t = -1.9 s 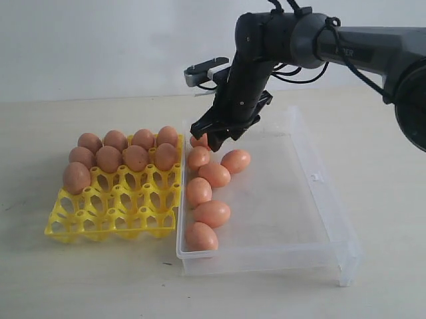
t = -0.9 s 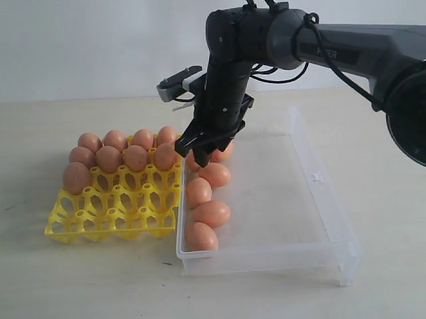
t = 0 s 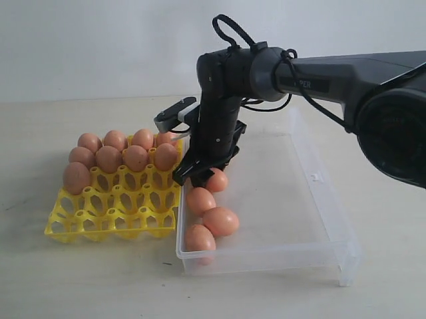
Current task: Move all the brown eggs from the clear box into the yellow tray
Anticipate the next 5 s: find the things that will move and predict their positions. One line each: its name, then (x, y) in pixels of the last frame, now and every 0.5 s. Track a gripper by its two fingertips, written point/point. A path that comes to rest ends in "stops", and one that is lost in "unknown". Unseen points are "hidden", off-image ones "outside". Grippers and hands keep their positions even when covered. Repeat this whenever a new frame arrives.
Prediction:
brown egg: (220, 221) (223, 221) (213, 215) (211, 208) stops
brown egg: (200, 201) (202, 201) (197, 194) (195, 189) stops
brown egg: hidden hidden (222, 148) (224, 142) (213, 148) (213, 148) hidden hidden hidden hidden hidden
brown egg: (214, 180) (210, 180) (201, 173) (196, 168) (192, 168) (192, 168) (192, 168) (192, 168) (192, 168) hidden hidden
brown egg: (200, 242) (201, 239) (193, 237) stops
clear plastic box: (261, 198) (261, 198) (253, 196) stops
robot's right gripper: (197, 189)/(216, 172) (193, 189)/(211, 174) (183, 154)/(202, 141) (233, 145)/(256, 130) (272, 60)/(306, 48) (248, 79)/(280, 71) (115, 112)/(147, 98) (65, 157)/(94, 144) (71, 150)/(100, 140) (73, 153)/(102, 144) (72, 149)/(101, 141)

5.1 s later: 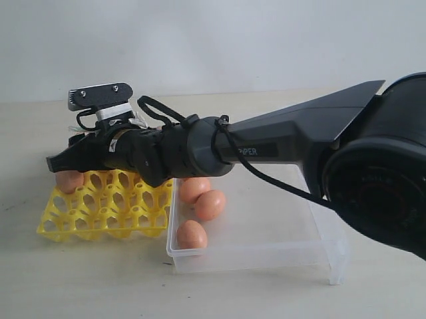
robot's right gripper: (72, 148)/(101, 140) (71, 152)/(104, 143) (69, 124)/(91, 119) (212, 142)/(240, 135) (210, 176)/(240, 182) (193, 191)/(223, 201) (191, 203)/(222, 213) (194, 204)/(219, 210) (176, 106)/(206, 101) (103, 133)/(134, 123) (99, 166)/(127, 154)

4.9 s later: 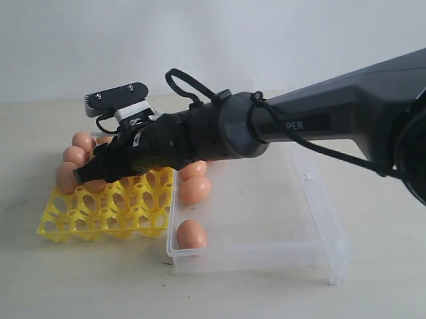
robot's right gripper: (99, 165)/(127, 153) (107, 162)/(135, 152) (109, 160)/(137, 150) (109, 160)/(137, 150) (107, 160)/(138, 148) (176, 122)/(189, 119) (179, 175)/(205, 183) (186, 176)/(211, 186) (186, 180)/(209, 191) (186, 180)/(209, 191) (183, 178)/(207, 188)

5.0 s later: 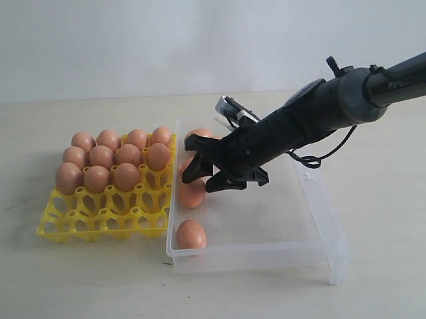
brown egg: (192, 193) (194, 192) (191, 177) (176, 114) hidden hidden hidden hidden (156, 170) stops
robot's right gripper: (183, 178)/(207, 188) (183, 181)/(206, 192) (186, 179)/(208, 184) (122, 116)/(149, 97) (137, 154)/(163, 142) (139, 159)/(165, 149) (135, 158)/(162, 150) (136, 165)/(163, 157) (132, 115)/(165, 108) (143, 87)/(164, 79) (231, 114)/(253, 102)

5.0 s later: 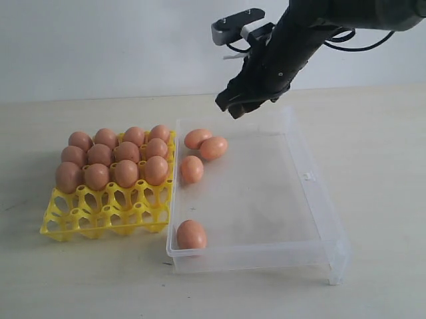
brown egg: (213, 148) (213, 148) (213, 148) (213, 149) (215, 156) (224, 184) (223, 185) (222, 180) (219, 179) (226, 179) (224, 178)
brown egg: (192, 169) (192, 169) (192, 170) (192, 171) (192, 172) (192, 177) (191, 180) (190, 177) (189, 169) (189, 164) (189, 164)
robot's right gripper: (231, 114)/(253, 102) (203, 121)/(221, 105) (202, 152)/(222, 131) (199, 158)/(220, 137) (201, 167)/(219, 150) (209, 198)/(231, 185) (207, 198)/(229, 184) (206, 180)/(228, 166) (199, 183)/(222, 171) (205, 174)/(205, 173) (198, 166)/(208, 160)

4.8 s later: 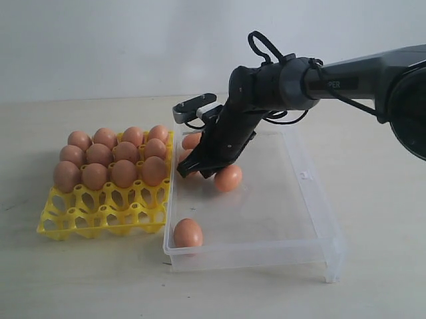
brown egg: (228, 178) (218, 177) (208, 177) (202, 176) (202, 176) (202, 177) (204, 162) hidden hidden hidden hidden
robot's right gripper: (204, 174)/(205, 173) (189, 143)/(211, 132) (195, 164)/(218, 155) (191, 175)/(215, 167) (187, 186)/(216, 172) (189, 187)/(215, 174) (190, 185)/(216, 170) (186, 165)/(209, 142) (94, 192)/(117, 156) (75, 190)/(91, 153) (55, 192)/(71, 156)

